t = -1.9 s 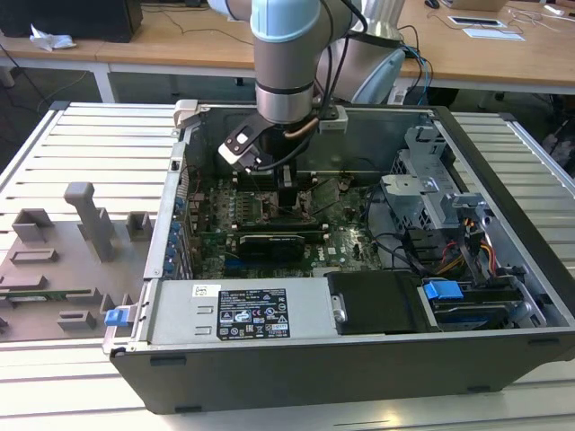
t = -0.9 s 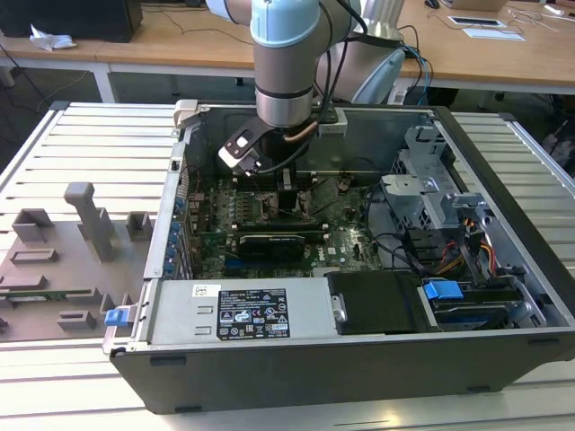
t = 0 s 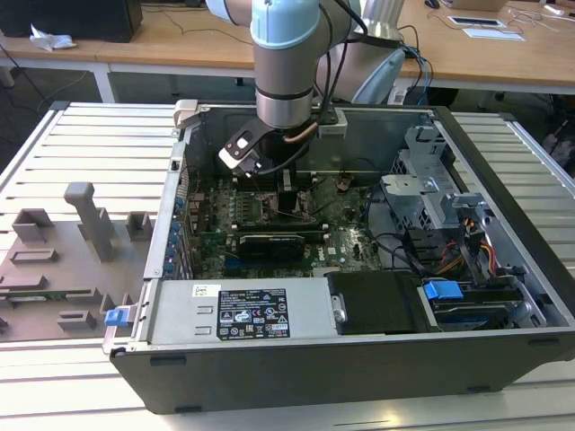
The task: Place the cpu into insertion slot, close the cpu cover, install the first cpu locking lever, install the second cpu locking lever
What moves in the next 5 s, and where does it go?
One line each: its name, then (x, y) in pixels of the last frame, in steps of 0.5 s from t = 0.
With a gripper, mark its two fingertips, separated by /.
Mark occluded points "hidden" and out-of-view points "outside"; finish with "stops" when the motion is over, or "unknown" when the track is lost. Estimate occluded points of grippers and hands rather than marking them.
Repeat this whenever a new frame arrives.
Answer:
gripper: (286, 217)/(284, 200) (286, 219)/(284, 201) (286, 219)/(284, 200) (286, 218)/(284, 197) (286, 207)/(285, 195) (286, 198)/(286, 198) (286, 193)/(286, 192) (287, 188)/(287, 188) (287, 184)/(287, 184) (287, 180)/(287, 180) (288, 175)/(288, 175)

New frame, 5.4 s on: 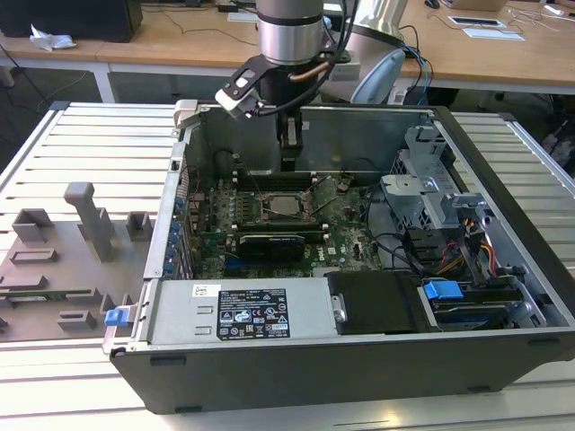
gripper: (288, 170)/(288, 170) (289, 163)/(289, 163) (289, 163)/(289, 163) (289, 163)/(289, 163) (289, 163)/(289, 163) (290, 163)/(290, 163) (296, 163)/(296, 163) (301, 163)/(301, 163) (308, 163)/(308, 163) (322, 163)/(322, 163) (330, 163)/(330, 163)

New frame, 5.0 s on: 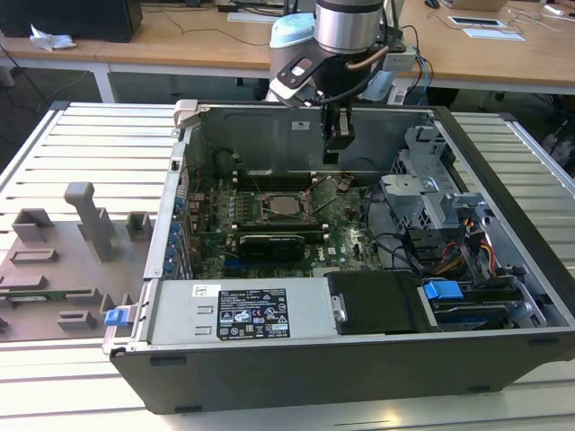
gripper: (330, 163)/(330, 163) (336, 163)/(336, 163) (341, 163)/(341, 163) (346, 163)/(346, 163) (350, 163)/(350, 163) (352, 164)/(352, 164) (352, 167)/(352, 166) (351, 169)/(351, 169) stops

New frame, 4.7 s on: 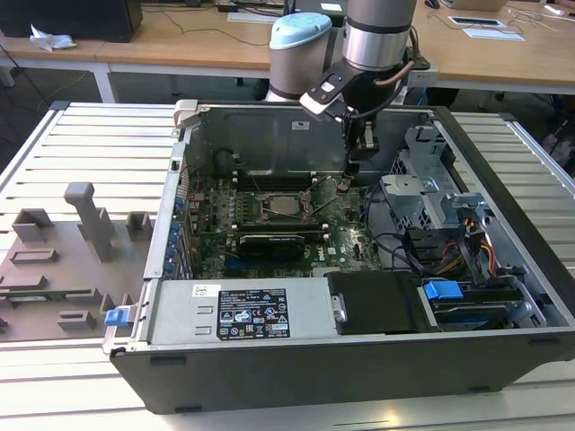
gripper: (351, 172)/(351, 172) (351, 174)/(351, 174) (350, 177)/(350, 177) (349, 181)/(349, 180) (349, 184)/(349, 183) (349, 185)/(349, 185) (349, 187)/(349, 187) (342, 188)/(342, 188) (338, 188)/(338, 188) (333, 188)/(333, 188) (328, 188)/(328, 188)

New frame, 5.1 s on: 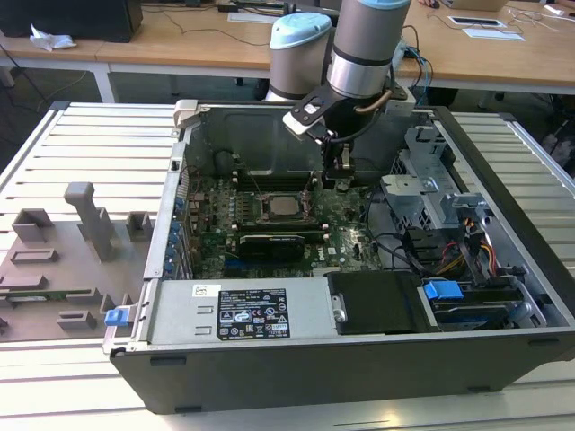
metal CPU socket cover: (311, 190) (308, 190) (304, 191) (298, 195) (293, 200) (287, 204) stops
gripper: (327, 188)/(327, 188) (323, 188)/(322, 188) (317, 188)/(317, 188) (312, 188)/(312, 188) (308, 188)/(308, 188) (302, 188)/(302, 188) (297, 189)/(297, 188) (290, 189)/(290, 189) (285, 189)/(285, 189) (278, 189)/(278, 189) (269, 190)/(269, 190)

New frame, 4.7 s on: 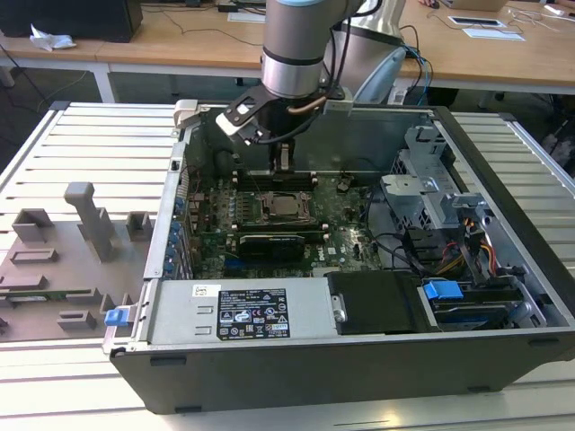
gripper: (275, 190)/(275, 189) (266, 191)/(266, 190) (262, 192)/(262, 192) (260, 195)/(260, 195) (264, 200)/(264, 200) (265, 204)/(265, 204) (266, 206)/(266, 205) (277, 205)/(277, 205) (296, 204)/(296, 204) (297, 193)/(297, 193) (299, 178)/(299, 178)

